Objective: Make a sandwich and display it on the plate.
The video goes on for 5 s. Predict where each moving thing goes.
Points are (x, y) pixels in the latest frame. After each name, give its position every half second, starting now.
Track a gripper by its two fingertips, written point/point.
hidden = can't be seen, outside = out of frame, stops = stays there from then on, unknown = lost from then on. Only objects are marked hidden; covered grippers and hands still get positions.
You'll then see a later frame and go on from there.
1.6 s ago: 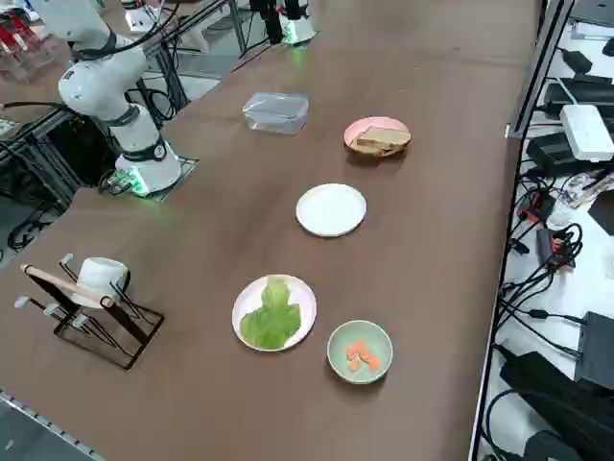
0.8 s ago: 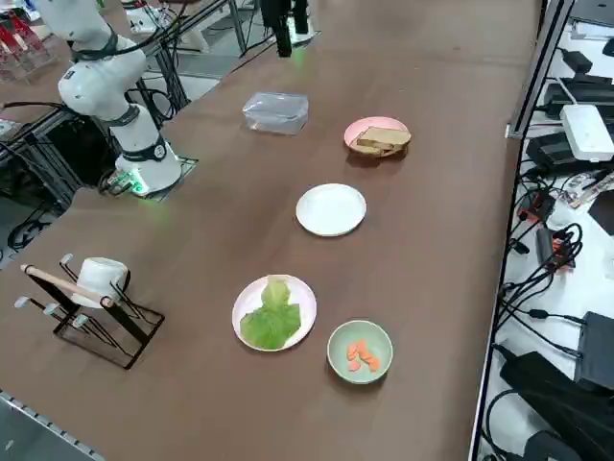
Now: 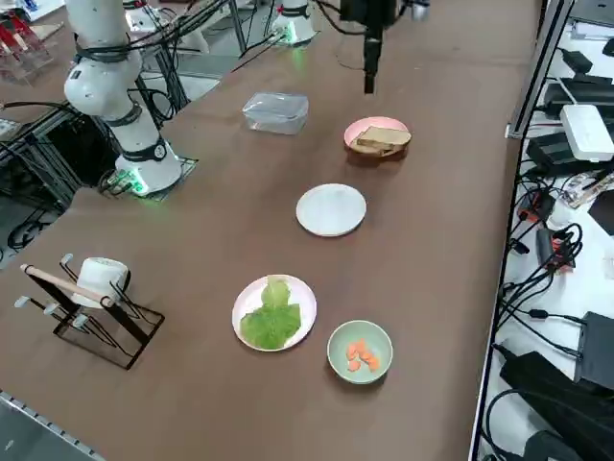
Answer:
gripper: (367, 90)/(369, 70) (384, 116)/(379, 91) (400, 137)/(389, 112) (406, 142)/(393, 115) (418, 140)/(405, 114) (417, 150)/(406, 125) (419, 156)/(408, 131) (415, 159)/(404, 134) (409, 157)/(400, 132) stops

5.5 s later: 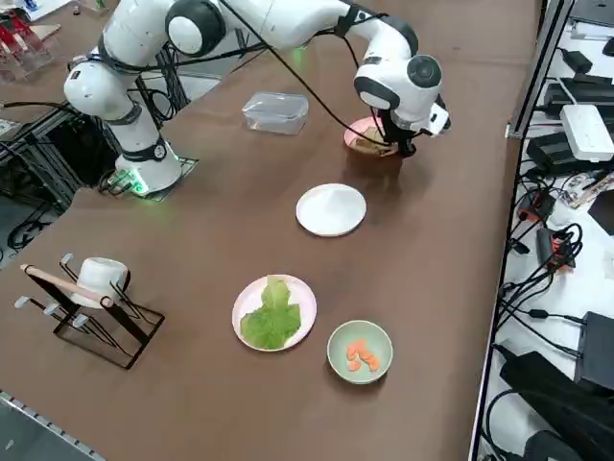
slice of bread: (382, 138) (381, 136) (378, 134) (373, 132) (368, 130) (357, 149) (346, 169) (335, 188) (341, 195) (348, 185) (346, 184)
gripper: (400, 154)/(394, 137) (395, 145)/(394, 141) (399, 132)/(398, 129) (389, 109)/(388, 105) (382, 124)/(382, 120) (361, 140)/(362, 136) (337, 159)/(339, 155) (324, 182)/(327, 179) (335, 193)/(338, 191) (341, 184)/(344, 182) (337, 183)/(340, 181)

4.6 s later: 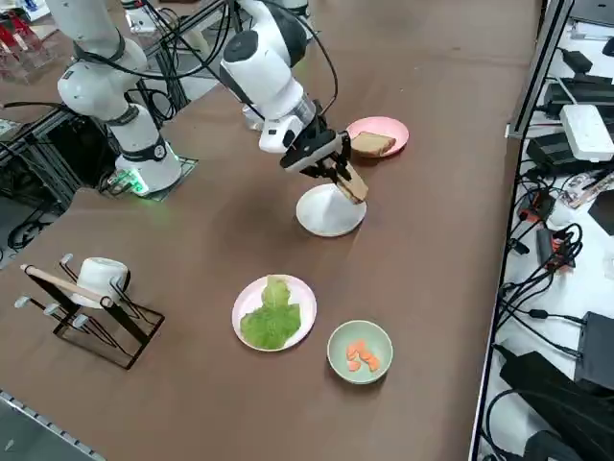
slice of bread: (350, 181) (345, 185) (339, 189) (338, 191) (339, 192) (341, 193) (342, 195) (340, 199) (338, 203) stops
gripper: (342, 182)/(345, 180) (334, 184)/(337, 182) (329, 188)/(332, 186) (330, 187)/(333, 185) (332, 186)/(334, 185) (335, 189)/(338, 187) (335, 192)/(338, 190) (327, 199)/(341, 188) (320, 202)/(348, 180) (319, 202)/(347, 177) (307, 209)/(334, 181)

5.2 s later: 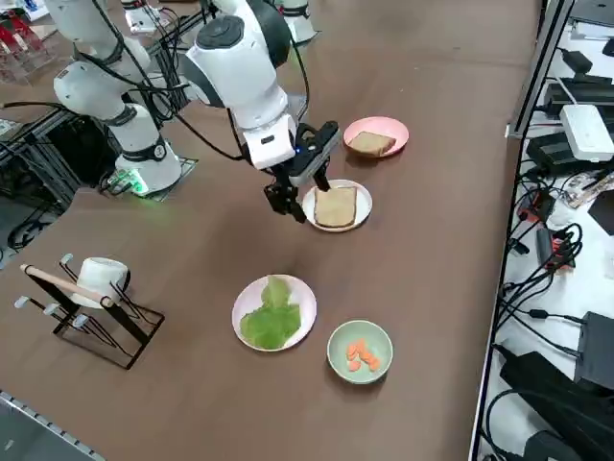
green bowl: (360, 352) (360, 352) (360, 352) (360, 352) (360, 352) (359, 349) (360, 331) (367, 271) (365, 232) (360, 201) (355, 170)
orange food pieces: (362, 355) (362, 355) (362, 355) (362, 355) (362, 355) (361, 353) (361, 337) (368, 279) (366, 242) (361, 212) (356, 181)
gripper: (302, 221)/(326, 190) (323, 263)/(333, 228) (338, 320)/(334, 282) (347, 345)/(341, 310) (350, 346)/(345, 319) (352, 334)/(351, 327) (354, 316)/(353, 315) (364, 253)/(363, 252) (362, 180)/(362, 179) (360, 161)/(360, 160) (362, 151)/(363, 150)

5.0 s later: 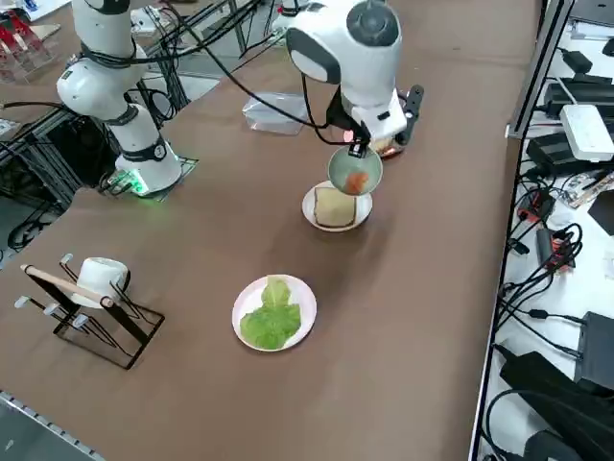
green bowl: (355, 170) hidden hidden hidden (336, 173) (337, 175) (339, 180) (340, 179) (340, 177) (337, 173) (335, 168)
gripper: (362, 151)/(363, 150) (358, 150)/(358, 149) (353, 151)/(354, 150) (351, 151)/(351, 150) (350, 147)/(350, 146) (342, 154)/(342, 153) (341, 159)/(341, 158) (342, 155)/(342, 154) (338, 158)/(338, 157) (338, 156)/(338, 156) (333, 150)/(333, 149)

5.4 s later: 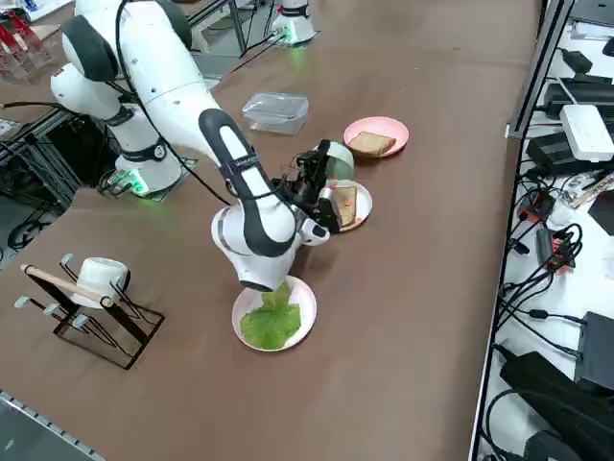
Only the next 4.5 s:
green bowl: (333, 164) (334, 163) (338, 164) hidden hidden (348, 344) (352, 349) (359, 353) (364, 352) (369, 350)
gripper: (328, 146)/(327, 145) (328, 145)/(328, 145) (333, 144)/(332, 143) (338, 162)/(338, 161) (341, 223)/(341, 221) (348, 289)/(348, 288) (347, 328)/(347, 327) (363, 323)/(362, 322) (367, 323)/(366, 321) (370, 336)/(367, 314)

